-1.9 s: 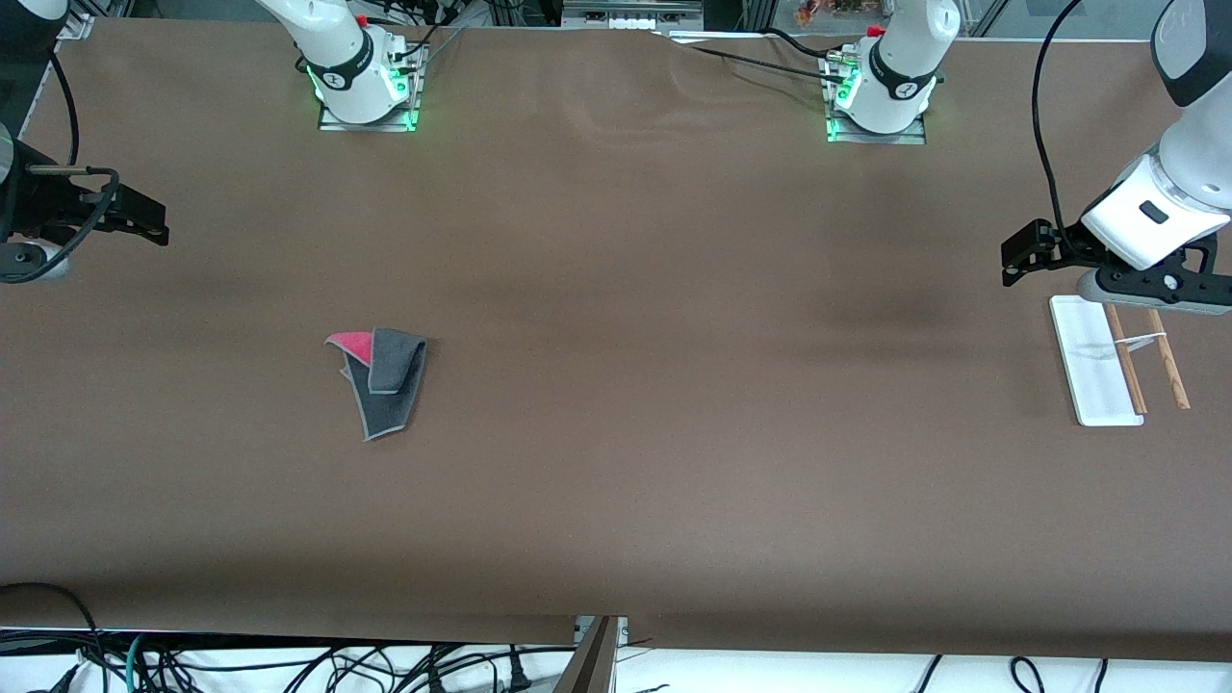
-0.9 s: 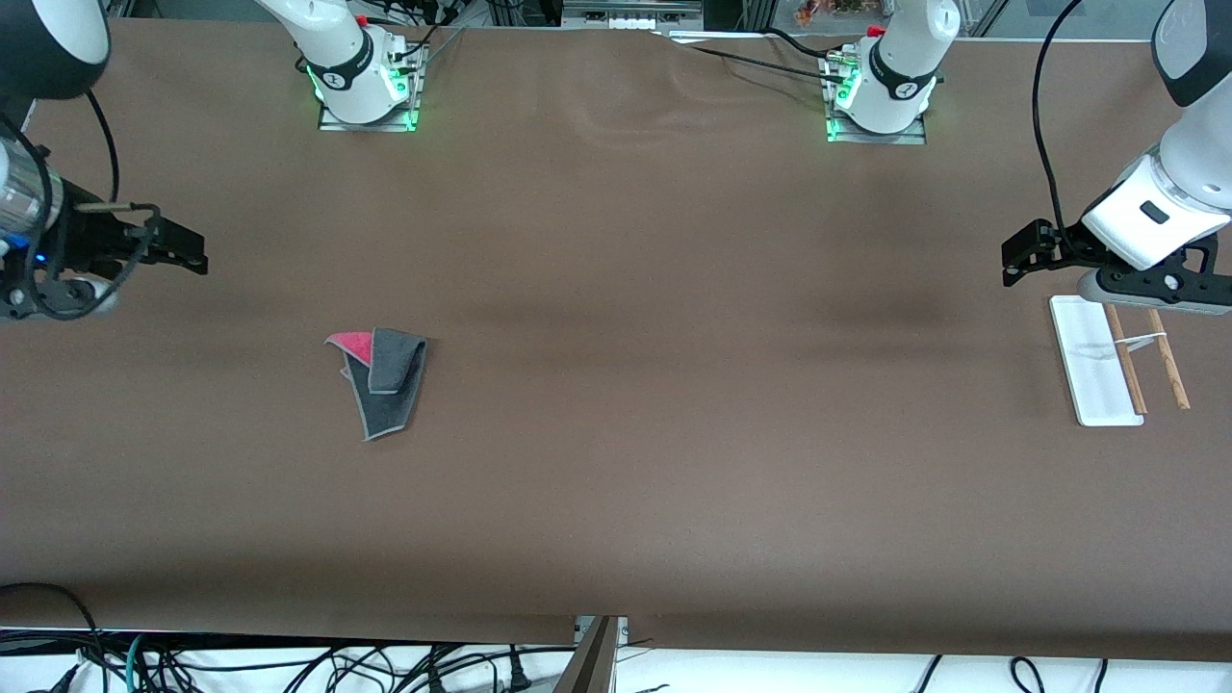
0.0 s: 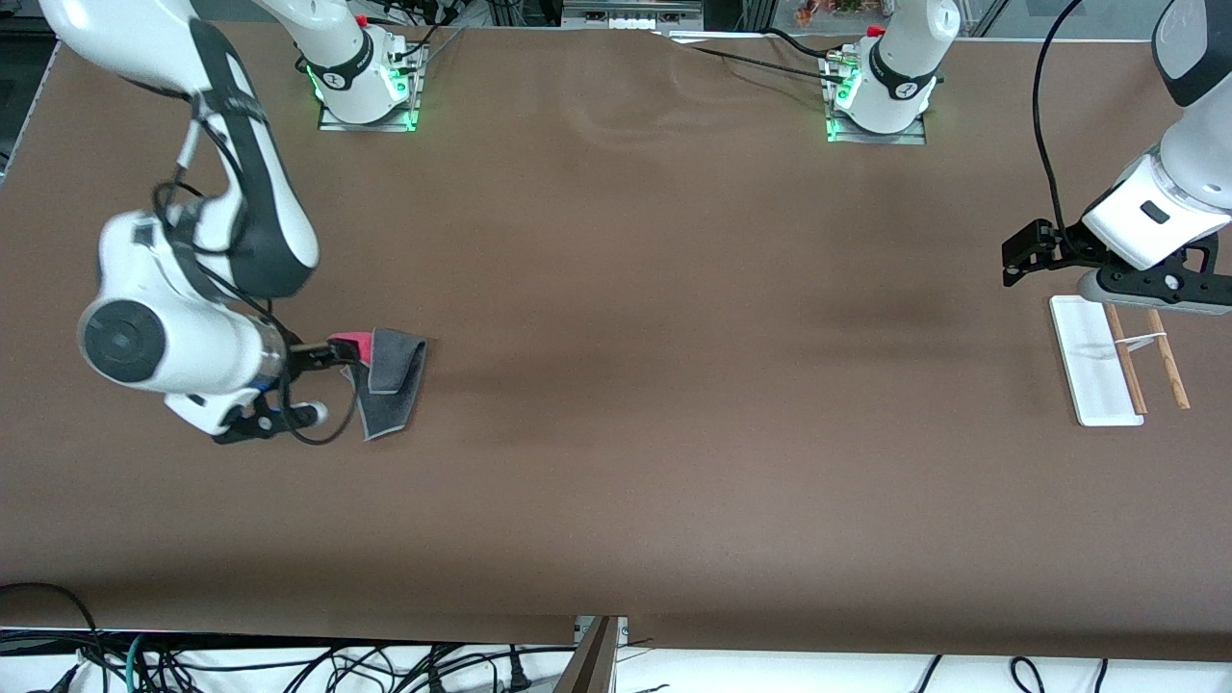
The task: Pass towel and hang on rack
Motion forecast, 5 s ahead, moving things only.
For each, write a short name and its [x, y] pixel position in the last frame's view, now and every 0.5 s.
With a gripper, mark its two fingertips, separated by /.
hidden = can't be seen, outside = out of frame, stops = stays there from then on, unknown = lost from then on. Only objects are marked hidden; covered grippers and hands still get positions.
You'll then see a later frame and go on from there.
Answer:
pink and grey towel: [383, 377] [383, 377] [383, 377] [383, 377] [384, 379] [385, 385] [392, 391] [474, 389] [567, 371] [657, 337] [707, 311]
robot's left gripper: [1008, 279]/[1084, 288] [1009, 279]/[1085, 288] [1010, 279]/[1086, 288] [1010, 279]/[1086, 288] [1010, 280]/[1087, 288] [1012, 280]/[1089, 288] [1013, 280]/[1089, 288] [1014, 280]/[1090, 288] [1028, 276]/[1104, 288] [982, 263]/[1040, 295] [892, 268]/[912, 323]
robot's right gripper: [289, 370]/[349, 358] [333, 387]/[386, 377] [355, 384]/[404, 375] [360, 381]/[409, 372] [383, 376]/[404, 372] [394, 374]/[395, 374] [396, 379]/[397, 379] [452, 367]/[453, 367] [556, 343]/[557, 342] [661, 301]/[662, 300] [710, 270]/[711, 269]

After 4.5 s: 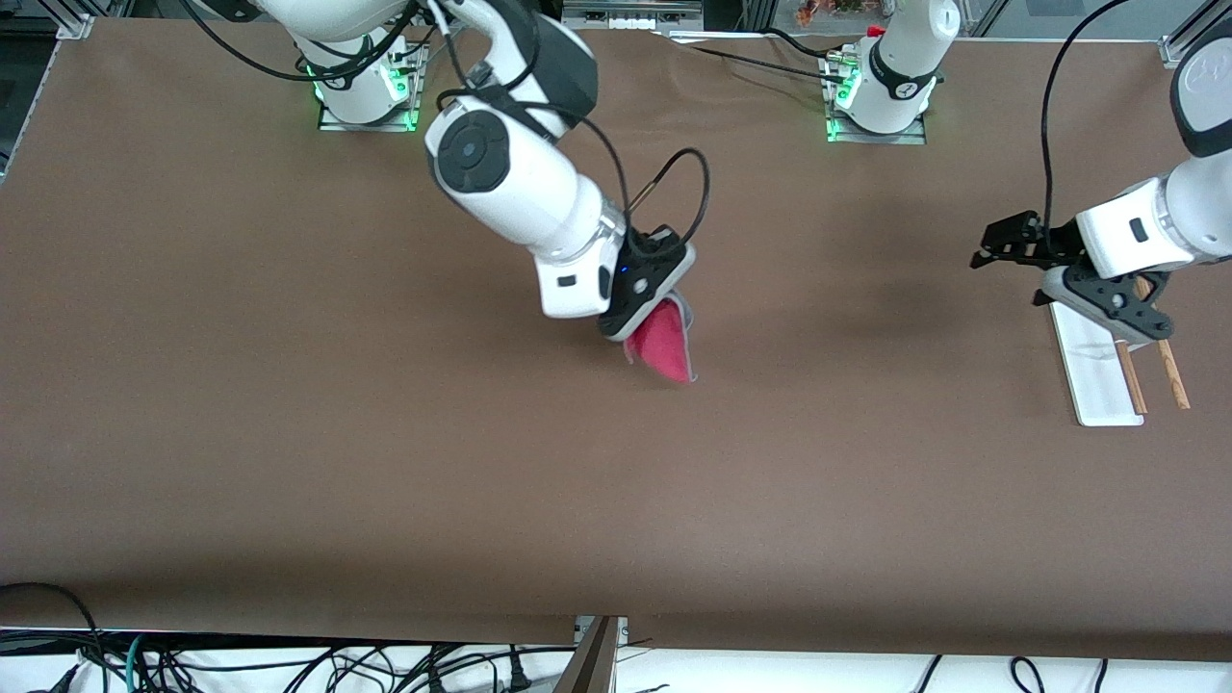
pink and grey towel: [662, 335] [710, 309] [718, 298] [725, 289] [734, 282] [735, 281] [815, 307] [914, 338] [1013, 370] [1088, 370] [1143, 363]
robot's left gripper: [976, 263]/[1033, 296] [888, 269]/[906, 325] [818, 290]/[816, 352] [760, 297]/[756, 355] [747, 304]/[743, 333] [744, 318]/[744, 319] [757, 324]/[757, 325] [853, 321]/[852, 322] [1049, 347]/[1049, 349] [1203, 341]/[1204, 342] outside
robot's right gripper: [665, 298]/[666, 297] [711, 269]/[712, 268] [721, 257]/[722, 256] [731, 245]/[732, 244] [741, 239]/[742, 238] [743, 239]/[744, 238] [729, 257]/[750, 225] [635, 313]/[680, 258] [447, 379]/[503, 337] [248, 402]/[318, 376] [38, 350]/[125, 342]

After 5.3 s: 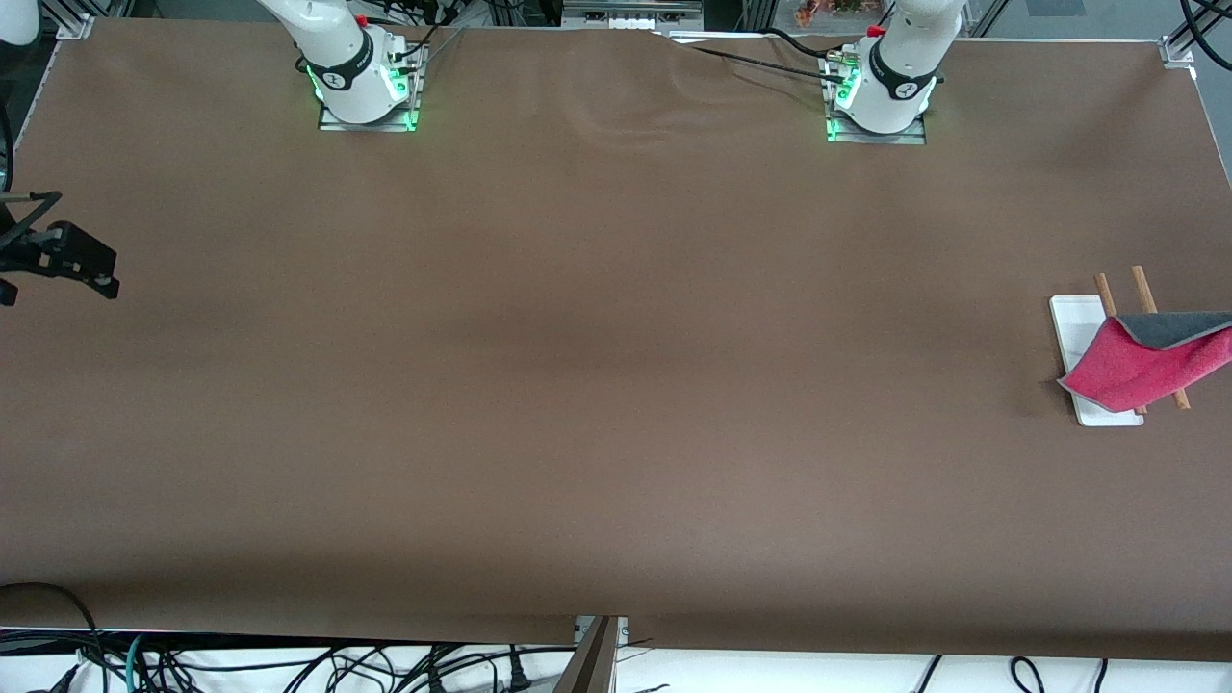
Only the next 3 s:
robot's left gripper: outside outside outside outside [1165, 314]/[1212, 369] [1036, 281]/[1104, 319] [1010, 278]/[1086, 290]
robot's right gripper: [17, 296]/[111, 291] [58, 260]/[143, 255] [77, 246]/[160, 245] stops

